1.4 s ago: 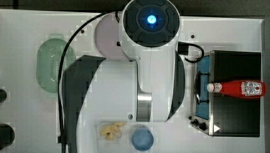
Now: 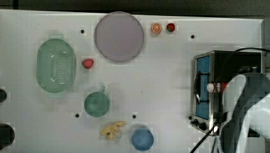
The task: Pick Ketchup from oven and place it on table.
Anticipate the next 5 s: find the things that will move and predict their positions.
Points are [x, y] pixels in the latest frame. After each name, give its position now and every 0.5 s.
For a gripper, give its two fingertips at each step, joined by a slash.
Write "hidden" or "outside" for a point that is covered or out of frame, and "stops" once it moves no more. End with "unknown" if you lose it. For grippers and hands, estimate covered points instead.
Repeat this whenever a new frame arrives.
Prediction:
red ketchup bottle: [239, 89] [239, 89] [239, 89] [239, 86] [241, 77] hidden hidden [144, 73] hidden hidden [140, 95]
gripper: [248, 103]/[245, 78] [269, 103]/outside [248, 99]/[249, 77] [247, 96]/[249, 81] [263, 88]/[263, 68] [176, 55]/[167, 37] [151, 67]/[141, 53] [149, 80]/[141, 69] [149, 95]/[141, 84] [150, 87]/[138, 72] [158, 64]/[144, 44]

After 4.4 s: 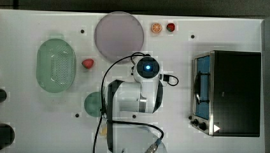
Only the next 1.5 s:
gripper: [149, 89]/[138, 74] [157, 72]/[145, 53] [162, 51]/[143, 24] [160, 58]/[143, 34]

